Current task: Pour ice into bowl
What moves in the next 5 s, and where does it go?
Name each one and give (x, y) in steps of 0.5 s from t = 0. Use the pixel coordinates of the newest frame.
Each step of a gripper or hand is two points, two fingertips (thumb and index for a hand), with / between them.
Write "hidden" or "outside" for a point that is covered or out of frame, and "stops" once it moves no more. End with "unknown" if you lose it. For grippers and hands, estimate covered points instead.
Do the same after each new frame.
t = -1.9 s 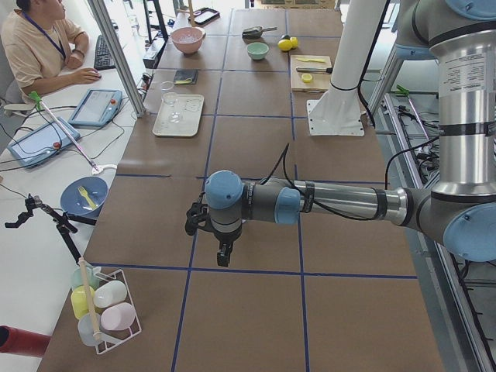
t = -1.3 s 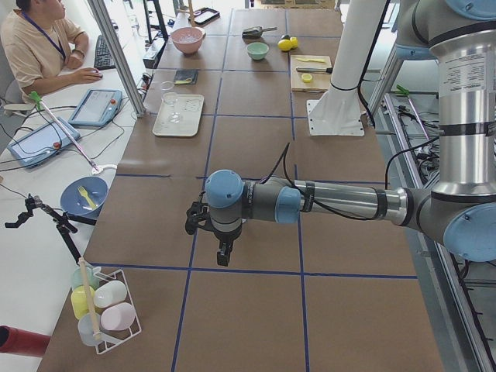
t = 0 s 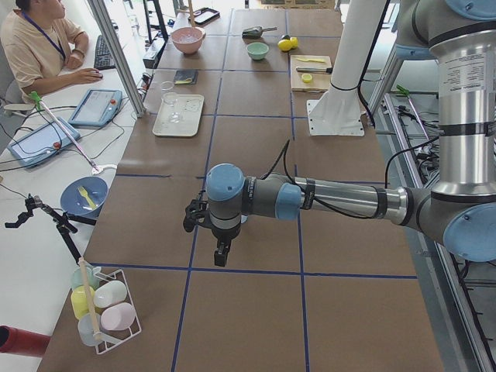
green bowl: (257, 51) (257, 51) (257, 51) (257, 51) (257, 51) (248, 56) (241, 67) (240, 93) (240, 116) (241, 125) (242, 135)
robot's right gripper: (246, 5)/outside (249, 16)/(246, 10) (254, 33)/(252, 28) (256, 45)/(254, 40) (256, 46)/(256, 45) (252, 47)/(252, 47) (239, 58)/(239, 58) (241, 84)/(241, 84) (242, 117)/(242, 116) (244, 128)/(245, 128) (242, 128)/(243, 124)

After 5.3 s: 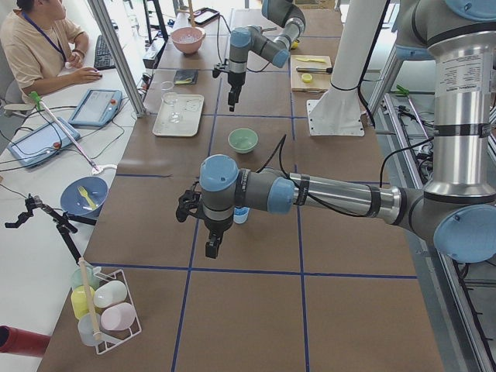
hand on the left: (92, 70)/(102, 74) (92, 70)/(102, 74) (92, 70)/(102, 74) (92, 70)/(102, 75) (92, 70)/(102, 75) (92, 71)/(102, 75) (92, 71)/(102, 75) (92, 71)/(102, 75) (91, 70)/(100, 74) (87, 67)/(96, 70) (83, 64)/(92, 67)
robot's left gripper: (214, 254)/(223, 229) (185, 233)/(199, 210) (179, 213)/(196, 193) (211, 210)/(223, 189) (232, 214)/(242, 193) (234, 217)/(241, 195) (237, 214)/(242, 194) (246, 215)/(250, 195) (253, 222)/(255, 203) (250, 223)/(252, 204) (245, 222)/(246, 203)
robot's right gripper: (232, 110)/(235, 103) (221, 65)/(221, 56) (217, 45)/(216, 37) (220, 31)/(218, 23) (228, 18)/(225, 11) (232, 14)/(228, 7) stops

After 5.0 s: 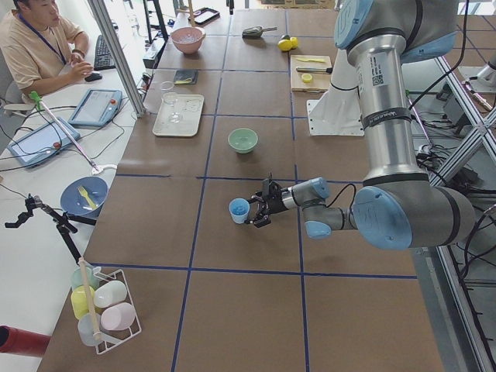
light blue cup: (239, 211) (239, 211) (239, 211) (238, 210) (237, 210) (236, 203) (236, 186) (236, 170) (235, 163) (234, 157) (233, 152)
ice cubes: (239, 209) (239, 209) (239, 209) (238, 209) (237, 208) (236, 201) (236, 185) (236, 169) hidden hidden hidden
hand on the left: (83, 64)/(92, 67) (83, 64)/(92, 67) (83, 64)/(92, 67) (69, 51)/(75, 51) (55, 38)/(58, 35) (47, 30)/(47, 25) (46, 29)/(45, 23) stops
robot's left gripper: (244, 222)/(246, 203) (241, 223)/(242, 204) (237, 223)/(238, 204) (234, 220)/(234, 201) (232, 220)/(233, 202) (231, 220)/(231, 205) (230, 211)/(231, 197) (230, 180)/(234, 167) (229, 170)/(235, 160) (226, 163)/(231, 156) (224, 154)/(230, 153)
robot's right gripper: (232, 14)/(228, 7) (231, 14)/(228, 7) (231, 14)/(228, 7) (231, 14)/(227, 7) (231, 14)/(227, 7) (231, 14)/(227, 7) (231, 14)/(227, 7) (231, 13)/(228, 6) (236, 9)/(233, 2) stops

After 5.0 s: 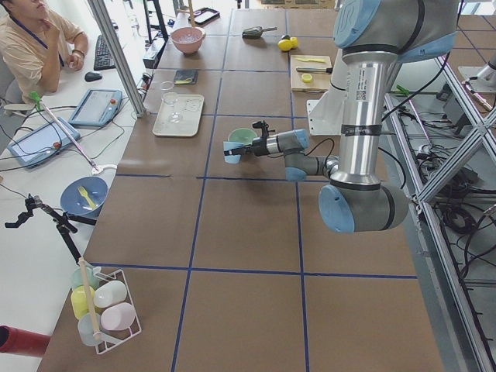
light blue cup: (233, 152) (234, 150) (235, 149) (236, 147) (236, 145) (236, 142) (237, 139) (238, 135) (241, 128) (244, 121) (246, 113)
robot's left gripper: (225, 153)/(231, 152) (229, 143)/(235, 147) (230, 142)/(235, 150) (230, 140)/(235, 151) (231, 137)/(235, 150) (230, 135)/(233, 148) (230, 132)/(233, 146) (231, 125)/(234, 138) (233, 126)/(239, 131) (236, 124)/(244, 118) (237, 119)/(245, 109)

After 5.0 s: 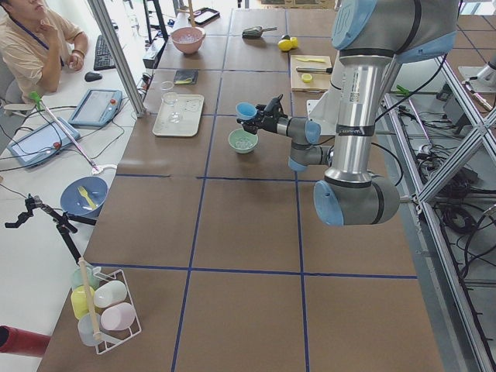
light blue cup: (246, 113) (241, 131) (236, 149) (231, 167) (230, 187) (228, 205) (233, 205) (237, 204) (241, 204) stops
robot's left gripper: (237, 119)/(245, 108) (237, 130)/(244, 119) (228, 152)/(235, 141) (223, 182)/(227, 168) (222, 208)/(225, 193) (220, 216)/(223, 201) (223, 216)/(225, 202) (231, 214)/(233, 200) (235, 213)/(237, 199) (235, 214)/(238, 200) (237, 216)/(240, 197)

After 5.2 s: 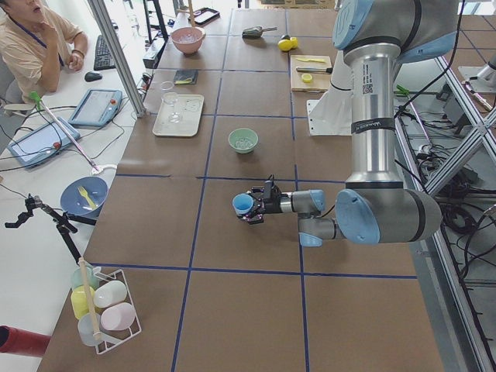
robot's left gripper: (237, 215)/(241, 196) (238, 206)/(243, 187) (232, 204)/(238, 186) (222, 199)/(230, 182) (210, 208)/(221, 194) (191, 231)/(206, 217) (168, 265)/(180, 242) (205, 277)/(209, 250) (218, 274)/(222, 245) (218, 272)/(222, 243) (217, 270)/(222, 241)
robot's right gripper: (240, 8)/(237, 0) (240, 8)/(237, 0) (240, 8)/(237, 0) (239, 8)/(237, 0) (239, 7)/(237, 0) (239, 7)/(236, 0) (238, 7)/outside (238, 8)/(236, 0) (235, 17)/(234, 9) (231, 39)/(230, 32) (234, 72)/(235, 64)

